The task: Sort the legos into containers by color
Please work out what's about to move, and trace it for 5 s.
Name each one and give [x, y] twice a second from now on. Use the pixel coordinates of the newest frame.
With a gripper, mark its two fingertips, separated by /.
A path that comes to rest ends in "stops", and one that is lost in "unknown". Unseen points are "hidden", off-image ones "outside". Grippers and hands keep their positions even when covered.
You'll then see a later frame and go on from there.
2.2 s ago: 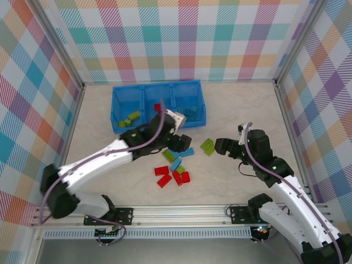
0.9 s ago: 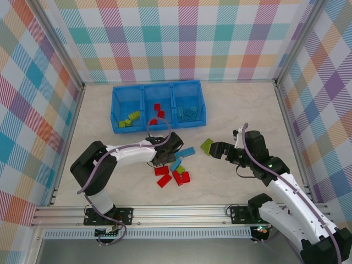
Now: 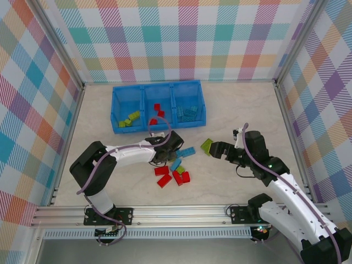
long blue lego brick: [177, 151] [176, 151] [176, 151] [176, 151] [176, 151] [176, 151] [177, 148] hidden [184, 113] stops
robot's left gripper: [165, 155]/[166, 154] [161, 149]/[161, 149] [127, 114]/[127, 114] [122, 107]/[127, 105] [145, 114]/[155, 118] [140, 164]/[149, 186] [145, 164]/[152, 186] [142, 158]/[154, 176] [140, 157]/[154, 171] [144, 162]/[163, 160] [151, 172]/[168, 167]
robot's right gripper: [210, 148]/[225, 152] [200, 156]/[214, 158] [193, 158]/[208, 158] [196, 158]/[210, 158] [184, 156]/[199, 154] [169, 150]/[181, 145] [172, 149]/[176, 147] [184, 102]/[189, 101] [181, 101]/[191, 98] [192, 136]/[206, 129] [193, 151]/[207, 147]

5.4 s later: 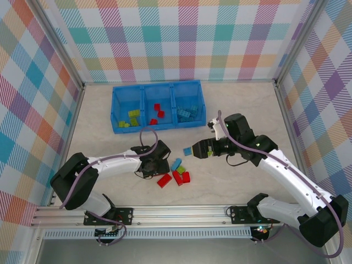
long blue lego brick: [190, 151] [190, 151] [190, 151] [190, 151] hidden hidden hidden [191, 137] [193, 138] [194, 138] hidden
long red lego brick: [162, 172] hidden hidden [166, 116] [166, 117] [167, 118] [167, 118] hidden [167, 117] stops
robot's left gripper: [152, 172]/[164, 169] [149, 156]/[161, 153] [149, 109]/[160, 106] [151, 108]/[166, 103] [186, 135]/[199, 146] [186, 144]/[196, 155] [186, 143]/[195, 153] [190, 126]/[200, 135] [188, 132]/[197, 141] [188, 141]/[191, 144] [196, 99]/[200, 101]
robot's right gripper: [192, 150]/[207, 146] [188, 161]/[201, 157] [191, 164]/[206, 159] [198, 158]/[216, 154] [205, 150]/[223, 151] [218, 159]/[236, 161] [213, 162]/[230, 164] [213, 160]/[230, 162] [214, 159]/[231, 161] [213, 160]/[230, 162] [212, 159]/[228, 161]

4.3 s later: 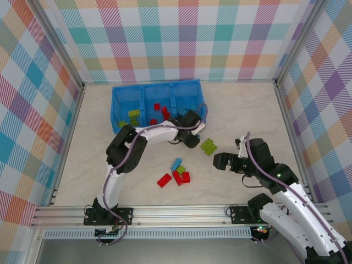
long blue lego brick: [194, 138] hidden hidden hidden [186, 102] stops
long green lego brick: [211, 149] [211, 149] [211, 149] [211, 149] [211, 149] hidden hidden hidden [147, 112] [132, 106] [125, 107]
robot's left gripper: [189, 138]/[194, 143] [194, 121]/[197, 124] [188, 94]/[198, 98] [183, 103]/[196, 111] [162, 145]/[168, 169] [161, 146]/[165, 170] [161, 146]/[165, 170] [143, 132]/[157, 153] [104, 114]/[129, 120] [104, 115]/[129, 121] [109, 116]/[133, 123]
robot's right gripper: [214, 159]/[231, 161] [212, 159]/[228, 161] [212, 158]/[228, 161] [211, 155]/[227, 160] [203, 148]/[220, 150] [203, 150]/[217, 149] [211, 155]/[216, 156] [182, 132]/[186, 131] [150, 124]/[154, 123] [131, 105]/[138, 102] [142, 116]/[151, 112]

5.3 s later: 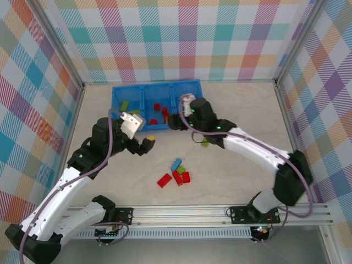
long green lego brick: [206, 141] [206, 141] [205, 141] [193, 135] [147, 116] [134, 108] [135, 113] hidden [135, 113] stops
robot's left gripper: [135, 122]/[152, 136] [161, 143]/[168, 163] [159, 145]/[166, 166] [152, 134]/[164, 154] [110, 119]/[134, 126] [110, 119]/[134, 126] [111, 119]/[135, 126] [127, 120]/[148, 129] [161, 147]/[179, 152] [175, 155]/[185, 158] [176, 159]/[180, 161]
robot's right gripper: [169, 117]/[181, 114] [199, 137]/[214, 139] [204, 139]/[210, 140] [190, 132]/[194, 132] [146, 121]/[149, 119] [132, 107]/[136, 105] [134, 111]/[140, 107] [167, 123]/[177, 115] [196, 164]/[208, 159] [196, 170]/[209, 166] [195, 169]/[208, 166]

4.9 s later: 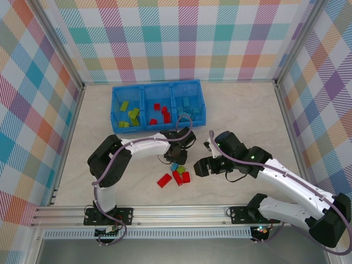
long blue lego brick: [175, 165] [179, 145] hidden hidden [192, 104] stops
small red lego brick: [186, 177] [186, 178] [186, 178] [186, 178] [186, 178] [187, 176] [184, 163] [165, 124] hidden [159, 119] [159, 119]
robot's left gripper: [175, 159]/[181, 161] [179, 137]/[183, 139] [183, 93]/[187, 93] [183, 90]/[196, 91] [159, 117]/[171, 131] [139, 156]/[148, 174] [140, 158]/[151, 179] [127, 149]/[143, 166] [128, 148]/[143, 166] [144, 160]/[153, 182] [154, 172]/[158, 194]
robot's right gripper: [195, 170]/[208, 166] [199, 166]/[212, 163] [202, 163]/[215, 161] [202, 163]/[215, 162] [187, 173]/[201, 172] [181, 176]/[189, 175] [179, 158]/[184, 157] [157, 116]/[162, 114] [150, 106]/[158, 102] [173, 132]/[183, 127] [177, 185]/[188, 179]

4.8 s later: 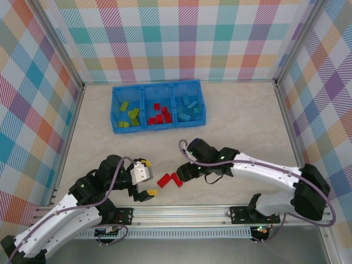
long red lego brick: [177, 180] [177, 179] [173, 169] [157, 120] [155, 109] [156, 107] [158, 105] stops
robot's left gripper: [151, 168]/[156, 190] [153, 170]/[156, 193] [151, 169]/[155, 191] [144, 160]/[153, 182] [145, 161]/[153, 182] [142, 159]/[152, 179] [156, 150]/[170, 160] [174, 161]/[187, 171] [181, 165]/[186, 168] [181, 156]/[185, 159] [136, 104]/[140, 104]
robot's right gripper: [180, 174]/[190, 169] [177, 187]/[182, 184] [175, 176]/[178, 174] [156, 120]/[160, 119] [147, 112]/[154, 109] [166, 122]/[178, 116] [204, 159]/[221, 153] [201, 180]/[218, 177] [202, 179]/[218, 177] [201, 177]/[217, 175] [199, 174]/[215, 173]

